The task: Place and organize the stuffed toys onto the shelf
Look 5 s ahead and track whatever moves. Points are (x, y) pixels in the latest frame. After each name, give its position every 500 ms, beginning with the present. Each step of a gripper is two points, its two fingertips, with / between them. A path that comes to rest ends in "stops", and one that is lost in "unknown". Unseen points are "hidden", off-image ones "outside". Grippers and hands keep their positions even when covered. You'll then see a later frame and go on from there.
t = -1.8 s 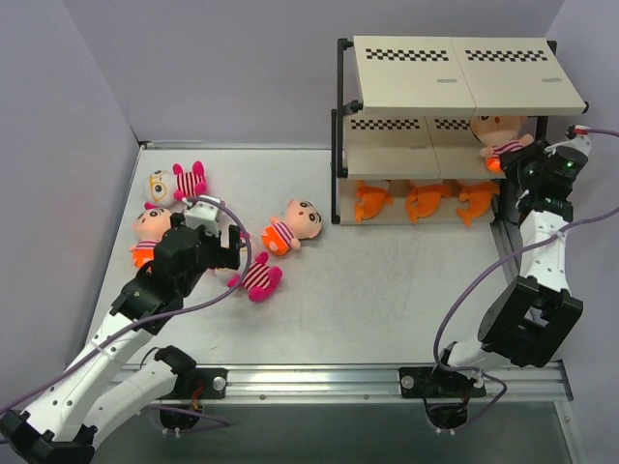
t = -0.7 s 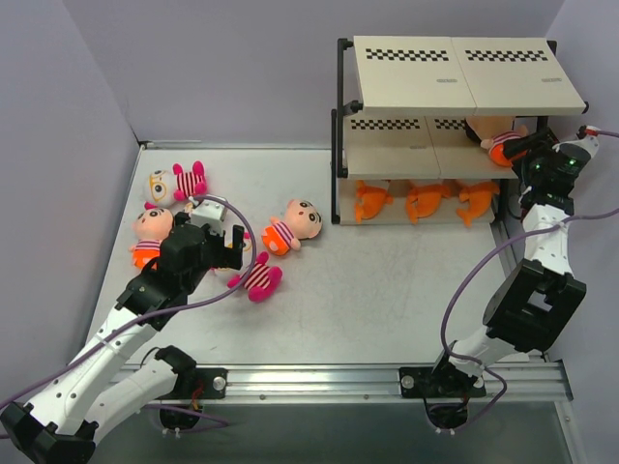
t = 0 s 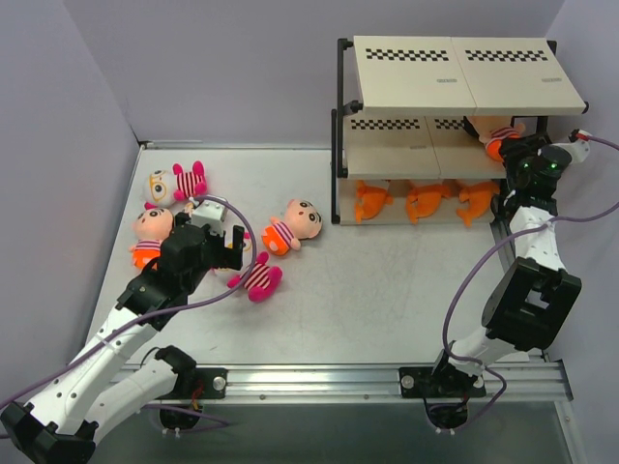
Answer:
boy doll in orange shorts: (293, 227) (293, 227) (293, 227) (293, 227) (293, 227) (293, 227) (293, 227) (294, 228) (298, 230) (296, 220) (282, 199)
robot's left gripper: (207, 233)/(242, 242) (207, 233)/(242, 242) (205, 232)/(240, 241) (204, 232)/(240, 241) (205, 233)/(240, 241) (221, 236)/(254, 244) (245, 207)/(273, 207) (262, 216)/(286, 216) (282, 232)/(296, 232) (287, 231)/(290, 231) (268, 198)/(271, 196)
robot's right gripper: (507, 141)/(513, 151) (504, 136)/(517, 156) (495, 134)/(509, 156) (490, 133)/(504, 155) (494, 135)/(513, 164) (490, 163)/(513, 194) (440, 196)/(472, 215) (427, 209)/(462, 218) (415, 215)/(450, 221) (394, 221)/(427, 222) (349, 232)/(378, 228)

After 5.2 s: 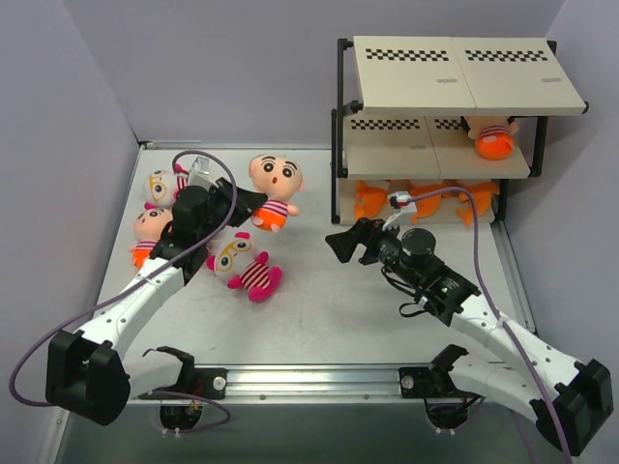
boy doll in orange shorts: (275, 189) (284, 183) (297, 182) (306, 186) (341, 195) (394, 186) (426, 167) (435, 150) (435, 143) (435, 135) (435, 134)
robot's left gripper: (263, 197)/(266, 195) (274, 191)/(275, 189) (288, 193)/(290, 191) (293, 196)/(295, 192) (292, 203)/(304, 194) (256, 210)/(275, 203) (220, 211)/(249, 213) (214, 180)/(248, 188) (203, 189)/(238, 197) (197, 188)/(233, 196) (197, 189)/(232, 198)
robot's right gripper: (328, 236)/(355, 232) (306, 227)/(329, 227) (296, 217)/(318, 217) (305, 216)/(308, 216) (332, 225)/(336, 225) (392, 211)/(396, 212) (420, 191)/(424, 192) (429, 173)/(432, 174) (430, 165)/(433, 168) (433, 155)/(439, 160) (434, 153)/(448, 163)

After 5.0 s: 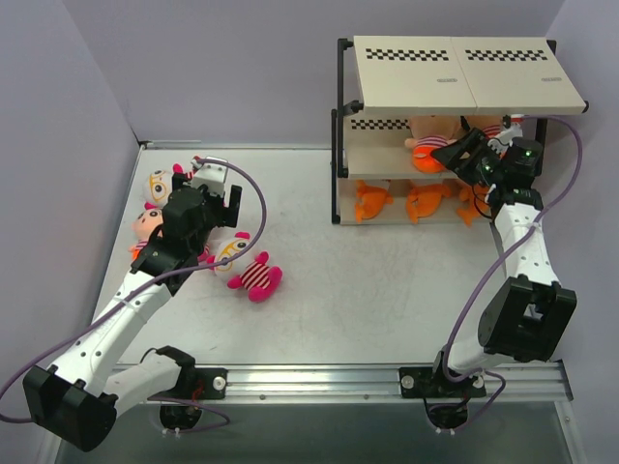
boy doll in orange shorts: (434, 134) (439, 136) (440, 136) (440, 136) (441, 136) (445, 130) stops
robot's right gripper: (434, 153)/(448, 163) (447, 152)/(463, 167) (449, 153)/(460, 170) (444, 155)/(454, 172) (448, 160)/(451, 166) (455, 150)/(457, 153) (450, 148)/(452, 150) (457, 155)/(460, 157) (458, 151)/(461, 152) (456, 149)/(460, 151) (457, 143)/(472, 152)

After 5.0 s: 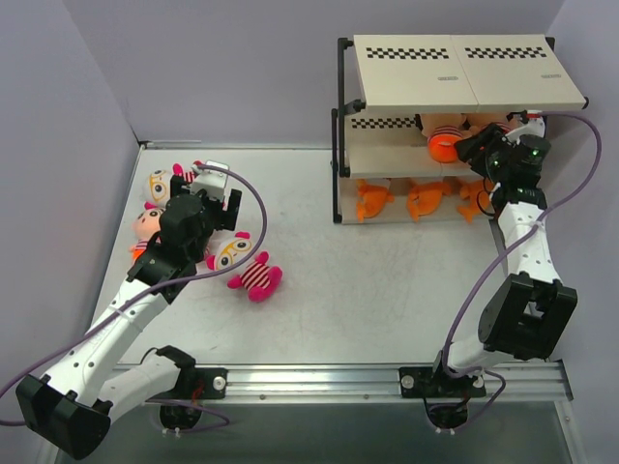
robot's left gripper: (194, 190)/(230, 199) (194, 190)/(230, 199) (194, 190)/(230, 199) (194, 190)/(230, 199) (194, 190)/(230, 199) (194, 190)/(230, 199) (198, 191)/(233, 200) (200, 203)/(232, 205) (126, 226)/(153, 209) (139, 241)/(158, 225) (155, 227)/(161, 223)
robot's right gripper: (457, 144)/(470, 152) (467, 144)/(485, 159) (449, 141)/(471, 161) (440, 143)/(462, 162) (441, 142)/(463, 159) (447, 143)/(471, 160) (457, 149)/(488, 169) (457, 172)/(498, 188) (428, 195)/(470, 202) (416, 204)/(458, 206) (402, 208)/(442, 206)

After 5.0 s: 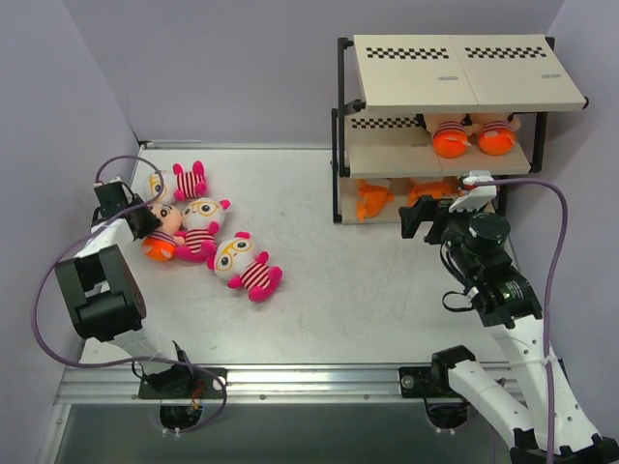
boy doll in orange shorts: (161, 230) (201, 205) (265, 193) (293, 186) (303, 194) (314, 190) (306, 196) (298, 201) (296, 198) (298, 187) (307, 182)
robot's left gripper: (155, 227)/(160, 223) (190, 191)/(196, 187) (265, 191)/(270, 188) (288, 183)/(293, 180) (294, 192)/(302, 188) (265, 185)/(286, 181) (267, 189)/(282, 190) (275, 184)/(285, 187) (279, 183)/(279, 183) (277, 174)/(277, 174) (287, 171)/(287, 171)
robot's right gripper: (400, 208)/(440, 206) (362, 218)/(394, 210) (307, 235)/(332, 226) (293, 232)/(316, 225) (301, 226)/(304, 225) (311, 222)/(314, 220) (308, 228)/(310, 226) (303, 233)/(305, 230) (300, 234)/(307, 225) (310, 225)/(329, 213) (316, 218)/(334, 213)

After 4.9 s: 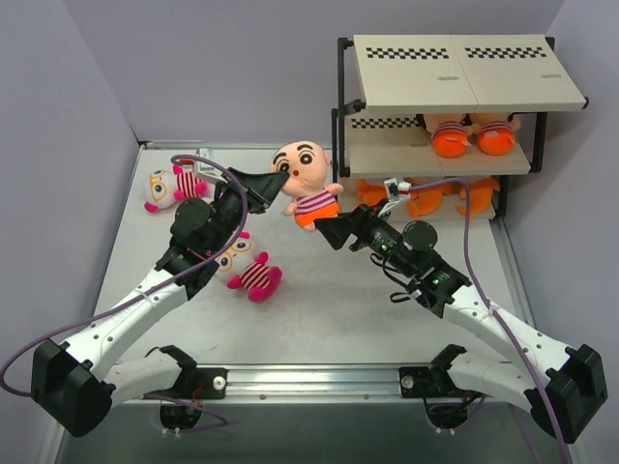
boy doll in orange shorts: (306, 183) (312, 180) (321, 184) (348, 189) (375, 177) (385, 152) (384, 135) (386, 129) (384, 127) (376, 125) (376, 125)
robot's left gripper: (286, 172)/(286, 172) (293, 170)/(293, 170) (297, 174)/(301, 172) (253, 176)/(273, 168) (195, 197)/(227, 193) (191, 205)/(226, 206) stops
robot's right gripper: (315, 220)/(333, 215) (321, 212)/(336, 209) (332, 212)/(335, 212) (362, 214)/(365, 214) (385, 204)/(388, 205) (394, 171)/(397, 173) (388, 155)/(390, 157) (393, 149)/(395, 151) (389, 146)/(392, 150) (388, 139)/(396, 148) (392, 140)/(396, 146)

